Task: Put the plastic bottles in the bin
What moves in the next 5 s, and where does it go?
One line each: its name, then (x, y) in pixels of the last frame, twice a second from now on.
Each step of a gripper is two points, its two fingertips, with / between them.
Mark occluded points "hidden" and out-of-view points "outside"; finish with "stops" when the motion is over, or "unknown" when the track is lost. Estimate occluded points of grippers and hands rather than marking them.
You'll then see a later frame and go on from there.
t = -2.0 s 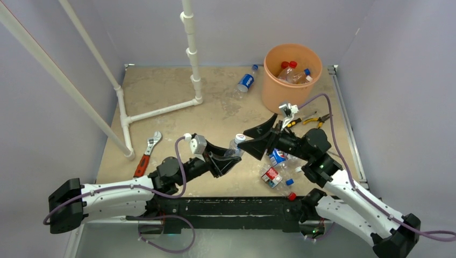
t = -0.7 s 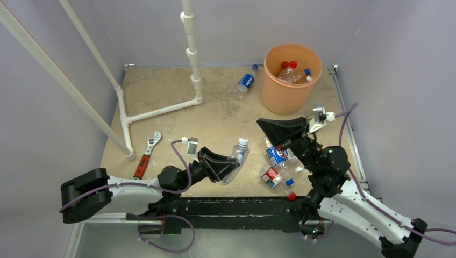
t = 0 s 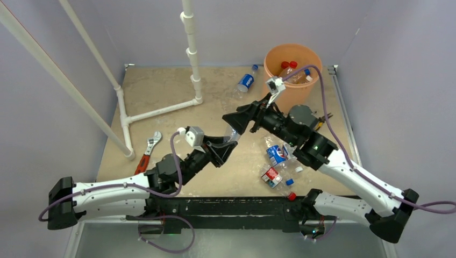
small clear bottle with white cap: (232, 134) (232, 133) (229, 133) (233, 135) hidden hidden hidden hidden hidden hidden (294, 77)
robot's left gripper: (231, 137)/(236, 141) (228, 139)/(234, 143) (226, 137)/(232, 141) (221, 136)/(238, 146) (200, 137)/(217, 150) (198, 144)/(214, 154) (205, 151)/(221, 161) (214, 157)/(230, 168) (215, 158)/(231, 169) (211, 156)/(228, 166) (202, 156)/(219, 157)
robot's right gripper: (224, 115)/(237, 108) (227, 114)/(240, 112) (227, 118)/(236, 117) (231, 120)/(236, 119) (280, 77)/(289, 76) (317, 32)/(325, 35) (323, 35)/(330, 38) (301, 60)/(307, 62) (291, 68)/(303, 70) (299, 32)/(322, 41) (286, 85)/(304, 84)

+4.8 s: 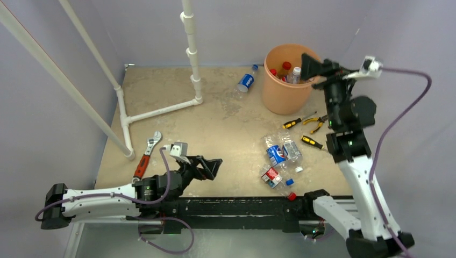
clear bottle with white, blue and orange label: (291, 152) (291, 152) (290, 152) (287, 154) (283, 155) (281, 156) (281, 156) (283, 156) (284, 156) (285, 156) (290, 157)
Pepsi bottle with blue label and cap: (277, 158) (277, 158) (277, 158) (273, 160) (269, 162) (267, 164) (267, 164) (267, 164) (267, 165) (266, 167) (264, 168)
robot's left gripper: (204, 155)/(221, 159) (212, 160)/(231, 166) (219, 160)/(238, 167) (217, 160)/(235, 167) (218, 161)/(236, 168) (219, 159)/(237, 167) (246, 139)/(266, 149) (262, 139)/(271, 160) (268, 131)/(266, 150) (278, 135)/(272, 152) (280, 142)/(273, 158)
robot's right gripper: (303, 53)/(324, 58) (276, 121)/(291, 123) (284, 129)/(299, 139) (281, 133)/(298, 143) (272, 137)/(289, 146) (274, 129)/(292, 138) (277, 134)/(291, 145) (284, 128)/(294, 140) (299, 125)/(306, 136) (302, 126)/(311, 135) (305, 126)/(315, 136)

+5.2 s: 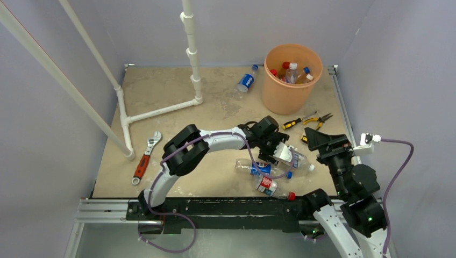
clear bottle with white, blue and orange label: (294, 158) (295, 153) (287, 140) (271, 133) (255, 133) (242, 133) (243, 136) (244, 137) (252, 136) (253, 142) (252, 143)
robot's left gripper: (280, 143)/(274, 159) (280, 143)/(275, 154) (268, 132)/(266, 145) (245, 113)/(254, 126) (233, 134)/(240, 146) (237, 142)/(243, 156) (238, 145)/(244, 158) (237, 146)/(243, 159) (238, 130)/(250, 153) (253, 132)/(265, 154) (261, 133)/(264, 140)
robot's right gripper: (307, 127)/(317, 136) (311, 127)/(321, 136) (315, 125)/(325, 133) (307, 121)/(320, 119) (275, 124)/(285, 109) (264, 114)/(271, 101) (247, 117)/(252, 107) (247, 114)/(250, 110) (250, 114)/(254, 109) (249, 122)/(252, 116) (250, 123)/(253, 117)

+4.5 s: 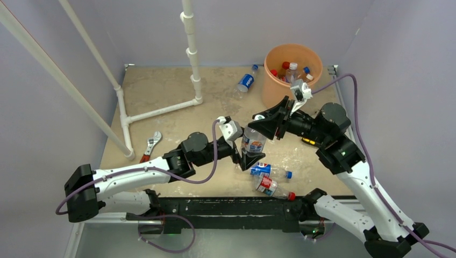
clear bottle with white, blue and orange label: (253, 142) (252, 143) (251, 143) (251, 142) (255, 129) (276, 71) (294, 43) (303, 56) (302, 58) (302, 50) (285, 59)
robot's left gripper: (253, 132)/(265, 154) (261, 133)/(264, 140) (259, 134)/(264, 144) (256, 134)/(261, 143) (231, 122)/(246, 143) (190, 121)/(208, 137) (191, 129)/(209, 140) (189, 135)/(207, 142) (190, 136)/(208, 143) stops
robot's right gripper: (249, 122)/(252, 116) (250, 123)/(253, 117) (250, 119)/(256, 111) (251, 119)/(253, 116) (259, 104)/(263, 100) (300, 40)/(307, 41) (326, 13)/(334, 16) (319, 34)/(326, 37) (320, 43)/(325, 46) (325, 24)/(331, 28) (294, 39)/(300, 41)

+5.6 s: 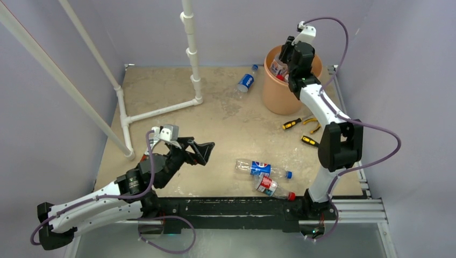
clear bottle with white, blue and orange label: (279, 67) (279, 71) hidden hidden (286, 83) stops
robot's left gripper: (195, 137)/(214, 143) (195, 137)/(214, 143) (194, 137)/(213, 143) (193, 138)/(212, 144) (194, 139)/(213, 145) (205, 151)/(224, 155) (241, 159)/(253, 179) (239, 148)/(239, 170) (248, 152)/(244, 172) (249, 158)/(244, 175) (251, 160)/(249, 171)
robot's right gripper: (284, 46)/(290, 47) (280, 55)/(286, 55) (282, 61)/(289, 62) (277, 67)/(296, 71) (293, 51)/(314, 58) (266, 122)/(279, 121) (269, 139)/(282, 137) (274, 140)/(287, 136) (279, 139)/(293, 135) (288, 135)/(303, 130) (289, 135)/(303, 130)

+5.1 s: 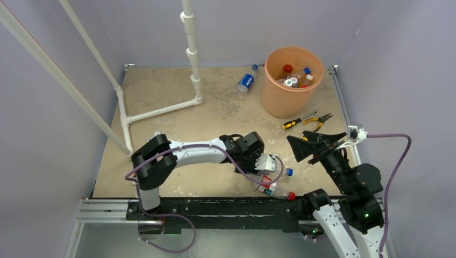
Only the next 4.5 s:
Pepsi bottle with blue label and cap: (264, 167) (252, 149) (237, 142) (224, 135) (224, 137) (226, 138) (227, 139) (230, 141) (239, 134) (269, 91)
robot's left gripper: (248, 158)/(246, 170) (225, 136)/(230, 149) (215, 144)/(223, 154) (223, 147)/(229, 157) (224, 148)/(230, 159) (225, 150)/(231, 160) (225, 150)/(231, 161) (223, 141)/(234, 159) (222, 135)/(234, 156) (204, 135)/(217, 152)
robot's right gripper: (289, 134)/(304, 130) (286, 127)/(300, 122) (268, 129)/(276, 116) (248, 133)/(253, 119) (229, 107)/(238, 95) (224, 109)/(233, 98) (222, 107)/(225, 103) (224, 113)/(227, 108) (237, 105)/(241, 100) (291, 52)/(299, 52)

